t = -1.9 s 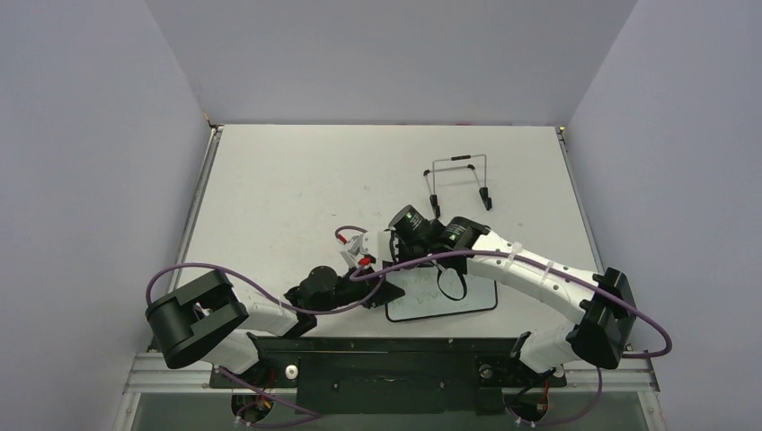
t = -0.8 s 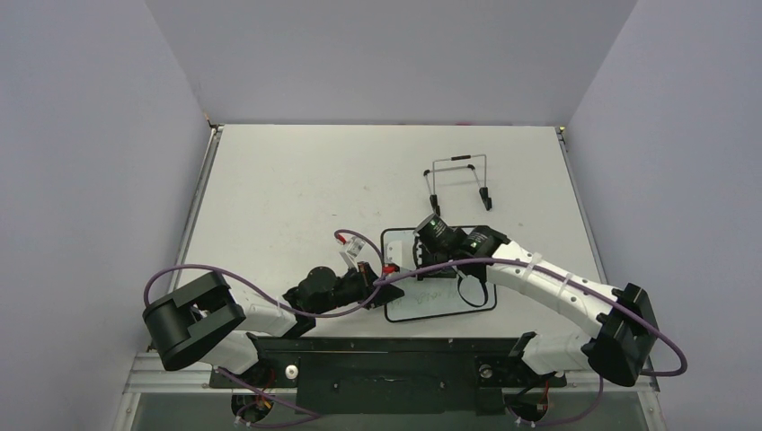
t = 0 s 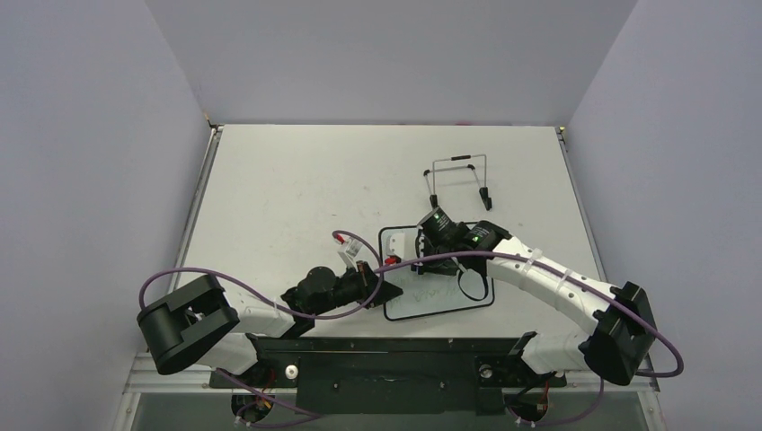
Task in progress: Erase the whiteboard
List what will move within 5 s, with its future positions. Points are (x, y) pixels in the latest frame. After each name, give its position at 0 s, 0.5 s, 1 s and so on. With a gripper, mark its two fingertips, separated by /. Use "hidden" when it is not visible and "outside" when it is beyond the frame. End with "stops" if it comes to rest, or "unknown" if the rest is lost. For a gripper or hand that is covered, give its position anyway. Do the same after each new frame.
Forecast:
blue and black eraser: hidden (431, 270) (445, 256) (426, 270) (436, 266) (446, 261) (453, 256) (458, 259) stops
robot's right gripper: (438, 266)/(439, 261) (430, 270)/(430, 265) (443, 256)/(445, 251) (422, 267)/(423, 262) (443, 263)/(444, 258) (451, 250)/(453, 246) (452, 257)/(454, 253) (449, 270)/(450, 266) (453, 269)/(454, 264) (455, 267)/(456, 263) (458, 261)/(459, 256)

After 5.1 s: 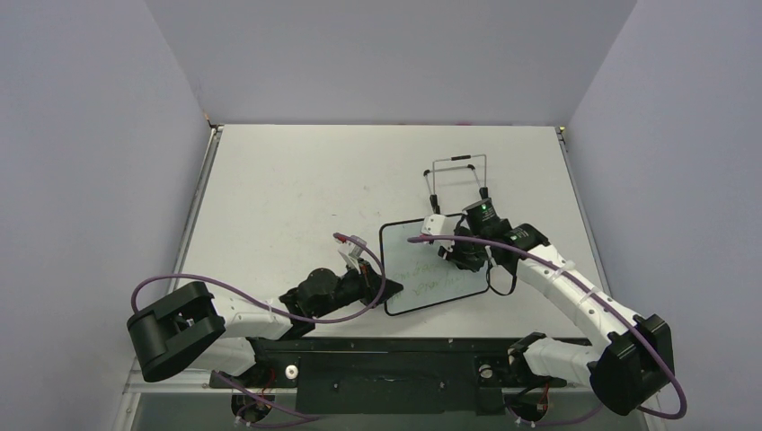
blue and black eraser: (463, 258) (466, 256) (461, 258) (462, 256) (469, 247) (466, 252) (470, 250) (474, 248) (474, 252) (478, 248) (482, 240)
robot's right gripper: (457, 261)/(458, 257) (454, 264)/(455, 260) (453, 263)/(454, 258) (472, 248)/(474, 244) (467, 253)/(469, 249) (463, 259)/(464, 255) (475, 253)/(477, 249) (472, 254)/(474, 250) (467, 266)/(468, 262) (481, 249)/(483, 245) (480, 241)/(483, 237)

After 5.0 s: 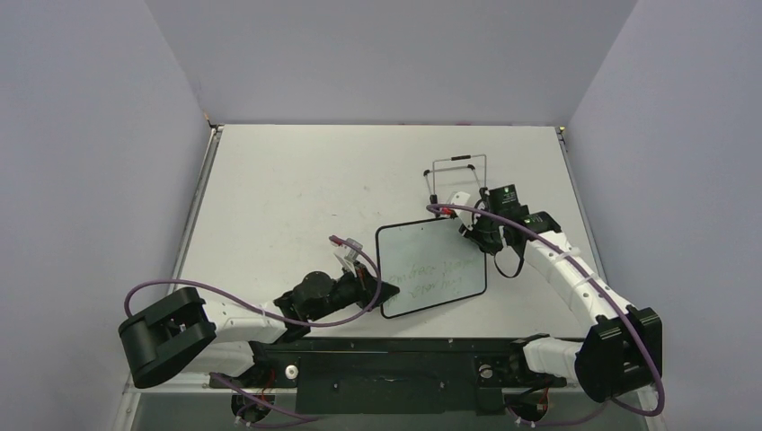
blue and black eraser: (482, 239) (482, 244) (471, 251) (468, 240) (480, 247) (485, 247) (472, 249) (463, 245) (457, 238) (451, 240) (446, 246)
robot's right gripper: (480, 243)/(483, 240) (485, 263)/(488, 259) (471, 259)/(473, 255) (456, 238)/(459, 234) (485, 260)/(488, 256) (489, 252)/(491, 248) (480, 252)/(482, 248) (421, 253)/(421, 249) (456, 235)/(458, 231) (421, 249)/(422, 245) (446, 245)/(447, 241)

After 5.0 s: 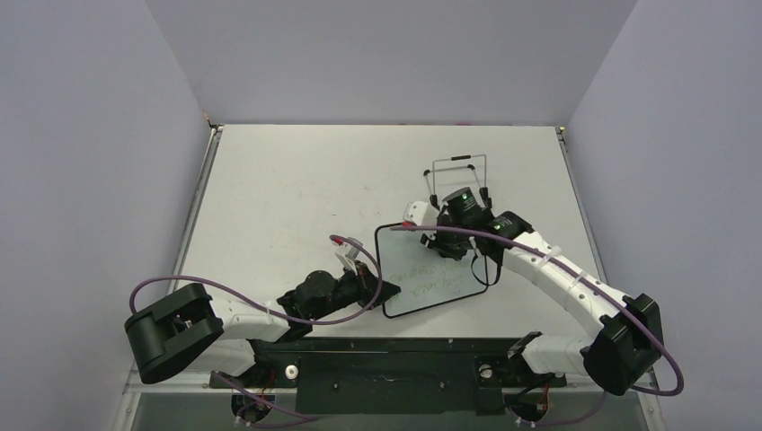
black-framed whiteboard: (432, 265) (432, 265) (425, 262) (426, 229) (436, 185) (450, 152) (415, 179) (384, 201) (379, 229) (402, 253) (407, 255)
blue and black eraser: (445, 246) (466, 245) (490, 245) (501, 246) (506, 248) (504, 253) (481, 281) (478, 283) stops
robot's left gripper: (400, 289)/(400, 289) (400, 288)/(400, 288) (393, 288)/(393, 288) (379, 268)/(379, 268) (404, 207)/(404, 207) (419, 179)/(419, 179) (376, 212)/(376, 212) (336, 234)/(336, 234) (348, 261)/(348, 261) (366, 277)/(366, 277) (368, 278)/(368, 278)
robot's right gripper: (440, 249)/(442, 245) (458, 247)/(460, 243) (485, 253)/(487, 249) (502, 252)/(505, 249) (505, 252)/(508, 250) (505, 254)/(509, 251) (477, 287)/(478, 283) (477, 290)/(483, 270) (488, 256)/(495, 221) (446, 238)/(448, 203) (433, 243)/(431, 215)

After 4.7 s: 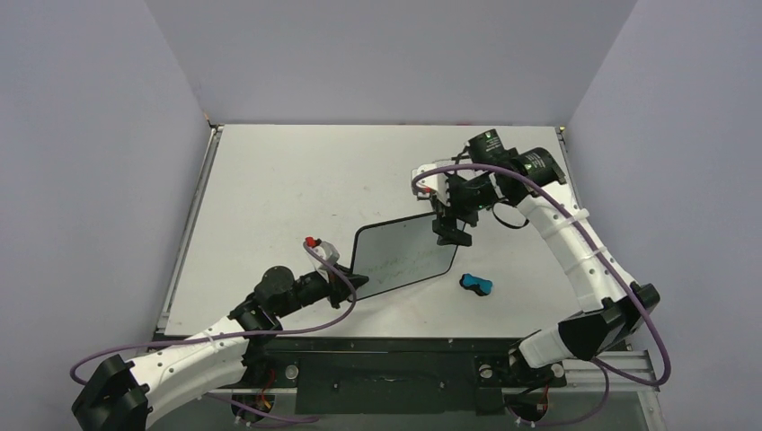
black-framed whiteboard: (405, 255) (408, 256) (413, 259) (415, 255) (420, 256) (420, 255) (418, 258) (402, 257) (392, 257) stops
robot's left gripper: (368, 277)/(368, 277) (367, 278)/(367, 278) (363, 270)/(367, 276) (367, 243)/(371, 251) (373, 249)/(377, 256) (373, 253)/(377, 262) (378, 263)/(378, 263) (364, 265)/(364, 265) (355, 265)/(355, 265) stops
robot's right gripper: (438, 242)/(438, 210) (430, 243)/(428, 224) (434, 246)/(434, 245) (433, 243)/(433, 243) (435, 244)/(435, 244) (434, 244)/(434, 244) (432, 247)/(430, 238) (453, 219)/(458, 189) (477, 297)/(486, 275) (473, 285)/(480, 271) (475, 290)/(480, 280)

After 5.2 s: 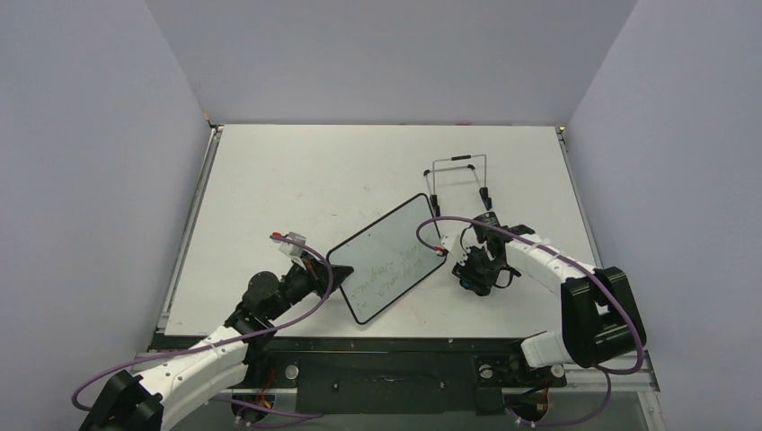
blue and black eraser: (475, 283) (451, 263) hidden hidden hidden hidden hidden hidden hidden hidden hidden
robot's right gripper: (475, 291)/(479, 284) (466, 273)/(467, 271) (390, 275)/(390, 271) (377, 284)/(376, 281) (380, 285)/(379, 282) (378, 291)/(377, 287) (376, 280)/(375, 276) (385, 292)/(384, 289) (383, 277)/(382, 273) (391, 279)/(390, 275) (393, 290)/(392, 286)

